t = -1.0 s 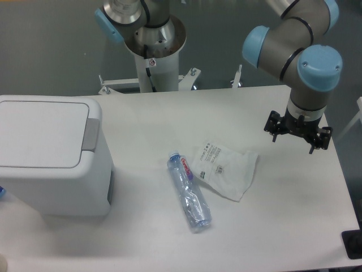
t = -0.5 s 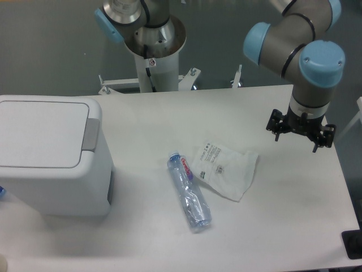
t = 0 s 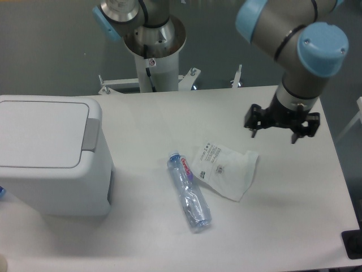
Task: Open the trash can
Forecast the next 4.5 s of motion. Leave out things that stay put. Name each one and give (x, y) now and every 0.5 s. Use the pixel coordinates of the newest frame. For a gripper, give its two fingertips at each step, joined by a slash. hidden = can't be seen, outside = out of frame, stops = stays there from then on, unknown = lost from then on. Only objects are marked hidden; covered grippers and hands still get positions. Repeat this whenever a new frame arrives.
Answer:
white trash can lid: (41, 134) (41, 134) (41, 134) (41, 134) (41, 134) (41, 134) (24, 125) (3, 113) stops
gripper: (292, 139)/(255, 134) (222, 140)/(183, 138) (170, 135)/(128, 132) (144, 142)/(103, 138) (137, 137)/(96, 133) (137, 139)/(96, 135) (138, 140)/(97, 137) (139, 139)/(97, 135) (204, 139)/(164, 137) (275, 141)/(238, 132)

